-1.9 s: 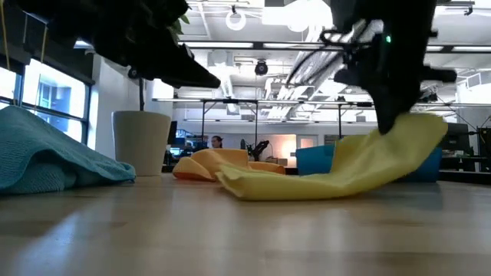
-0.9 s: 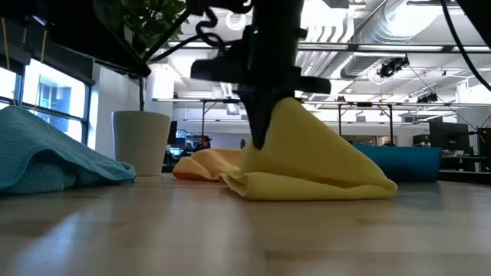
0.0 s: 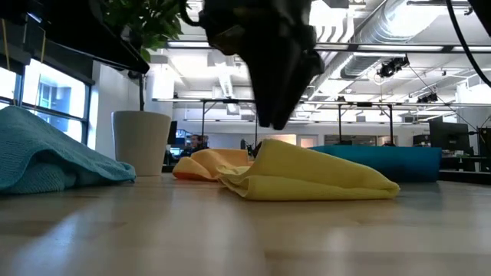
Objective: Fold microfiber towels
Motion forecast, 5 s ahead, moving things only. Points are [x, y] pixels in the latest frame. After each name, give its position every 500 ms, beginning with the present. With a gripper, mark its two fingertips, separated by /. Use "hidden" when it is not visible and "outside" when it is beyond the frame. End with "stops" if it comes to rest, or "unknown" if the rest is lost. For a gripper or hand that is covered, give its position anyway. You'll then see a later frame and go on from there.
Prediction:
yellow microfiber towel: [305, 175] [305, 179] [303, 181] [296, 183] [289, 185] [289, 185] [290, 184] [288, 175] [287, 141] [293, 134] [303, 134]
robot's left gripper: [148, 60]/[138, 54] [149, 60]/[139, 53] [149, 59]/[139, 53] [154, 61]/[147, 56] stops
robot's right gripper: [265, 124]/[278, 127] [279, 157]/[288, 153] [283, 176]/[284, 175] [251, 160]/[252, 160] [239, 156]/[249, 160] [261, 177]/[270, 171] [279, 217]/[286, 205] [278, 205]/[278, 205] [291, 103]/[291, 103] [306, 89]/[306, 89] [307, 95]/[307, 95]

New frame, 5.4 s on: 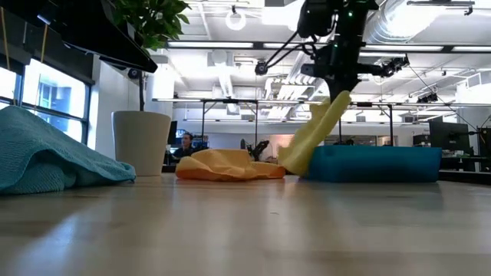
yellow microfiber towel: [313, 136] [332, 126] [349, 135] [370, 154] [370, 159] stops
robot's left gripper: [155, 59]/[148, 54] [155, 59]/[148, 54] [155, 59]/[148, 54] [155, 59]/[148, 54] [155, 59]/[148, 54] [155, 59]/[148, 54] [160, 52]/[153, 45] [171, 1]/outside outside outside outside
robot's right gripper: [335, 109]/[335, 109] [356, 110]/[356, 110] [371, 124]/[371, 124] [371, 142]/[373, 140] [359, 125]/[365, 119] [341, 111]/[345, 107] [288, 57]/[292, 59] [248, 88]/[251, 86] [244, 143]/[245, 139] [249, 168]/[247, 161] [251, 178]/[250, 172]

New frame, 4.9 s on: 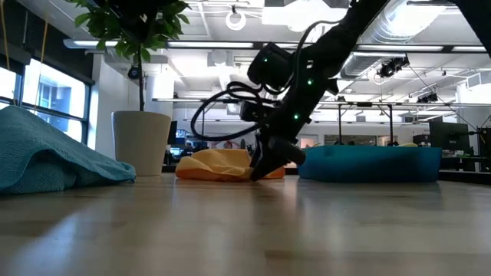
orange microfiber towel: [227, 166] [232, 153] [238, 140] [240, 129] [240, 126] [236, 125] [232, 124] [246, 115] [243, 119] [239, 120] [233, 114]
robot's left gripper: outside outside [170, 38]/[163, 32] [204, 31]/[203, 27] [224, 60]/[232, 61] [200, 81]/[210, 87] [174, 107]/[184, 116] [186, 118]/[195, 122] [217, 65]/[228, 65] [217, 76]/[229, 74] [175, 103]/[189, 107]
robot's right gripper: [251, 179]/[249, 173] [249, 168]/[249, 168] [255, 87]/[255, 87] [248, 52]/[248, 52] [244, 41]/[244, 41] [253, 53]/[253, 53] [250, 44]/[250, 44] [255, 17]/[255, 17] [254, 24]/[254, 24] [250, 31]/[250, 31] [251, 20]/[251, 20]

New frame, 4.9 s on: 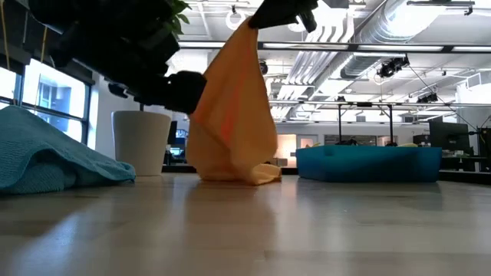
orange microfiber towel: [234, 116] [230, 107] [237, 115] [243, 120] [245, 109] [251, 89] [249, 108] [241, 150] [239, 141] [240, 96] [241, 52]
robot's left gripper: [180, 99]/[193, 102] [167, 113]/[180, 117] [173, 134]/[178, 135] [190, 126]/[190, 126] [189, 50]/[189, 50] [200, 9]/[200, 9] [194, 35]/[194, 35] [124, 100]/[124, 100] [61, 106]/[60, 106] [192, 12]/[192, 12] outside
robot's right gripper: [250, 25]/[250, 25] outside outside outside outside [329, 5]/[329, 5] [335, 35]/[335, 35] [398, 110]/[398, 110] [454, 95]/[454, 95] [341, 12]/[341, 12] outside

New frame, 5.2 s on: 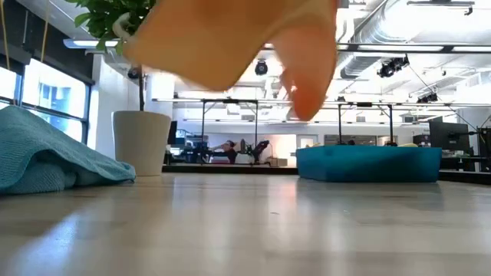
orange microfiber towel: [242, 34] [234, 76] [254, 68] [246, 61] [255, 87] [261, 103] [259, 121] [249, 140] [259, 158] [271, 171] [267, 173]
robot's left gripper: outside outside outside outside [199, 2]/[199, 2] [195, 31]/[195, 31] [141, 75]/[140, 75] [52, 124]/[52, 123] [99, 143]/[99, 143] [165, 152]/[165, 152] [170, 161]/[169, 162]
robot's right gripper: outside outside outside outside [327, 8]/[327, 8] [334, 23]/[334, 23] [423, 64]/[423, 64] [480, 104]/[480, 104] [429, 109]/[429, 109] [388, 140]/[388, 140] [371, 141]/[370, 140]

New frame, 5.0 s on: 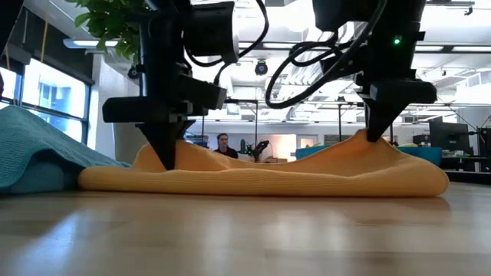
orange microfiber towel: [267, 173] [262, 182] [262, 182] [250, 184] [236, 185] [232, 186] [232, 186] [233, 186] [234, 186] [238, 186] [244, 186]
robot's left gripper: [170, 161]/[169, 162] [164, 149]/[157, 155] [154, 157]/[141, 159] [121, 180]/[108, 180] [109, 181]/[95, 180] [104, 180]/[90, 180] [135, 161]/[122, 160] [125, 186]/[115, 187] [136, 186]/[127, 188] [141, 172]/[132, 173] [164, 114]/[159, 113]
robot's right gripper: [371, 141]/[370, 140] [371, 122]/[370, 116] [361, 157]/[361, 154] [373, 182]/[373, 178] [380, 185]/[381, 181] [388, 182]/[390, 178] [386, 164]/[391, 163] [375, 177]/[387, 185] [358, 184]/[371, 191] [366, 193]/[366, 193] [403, 178]/[403, 178]

